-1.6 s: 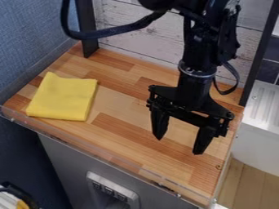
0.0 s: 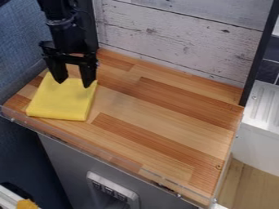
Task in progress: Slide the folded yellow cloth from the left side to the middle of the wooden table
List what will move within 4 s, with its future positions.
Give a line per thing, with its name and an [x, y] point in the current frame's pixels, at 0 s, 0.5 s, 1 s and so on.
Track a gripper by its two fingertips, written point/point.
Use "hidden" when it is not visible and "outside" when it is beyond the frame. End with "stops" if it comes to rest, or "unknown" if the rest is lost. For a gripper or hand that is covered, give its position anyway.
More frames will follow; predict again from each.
folded yellow cloth: [64, 98] [64, 97] [64, 97] [64, 97] [84, 98] [109, 100] [127, 101] [139, 97] [139, 94]
black robot gripper: [60, 83]/[86, 87] [60, 90]/[79, 93] [60, 97]/[72, 98] [60, 103]/[65, 104] [80, 106]/[84, 106] [105, 107]/[109, 108] [124, 107]/[128, 108] [134, 101]/[140, 103] [133, 94]/[143, 97]

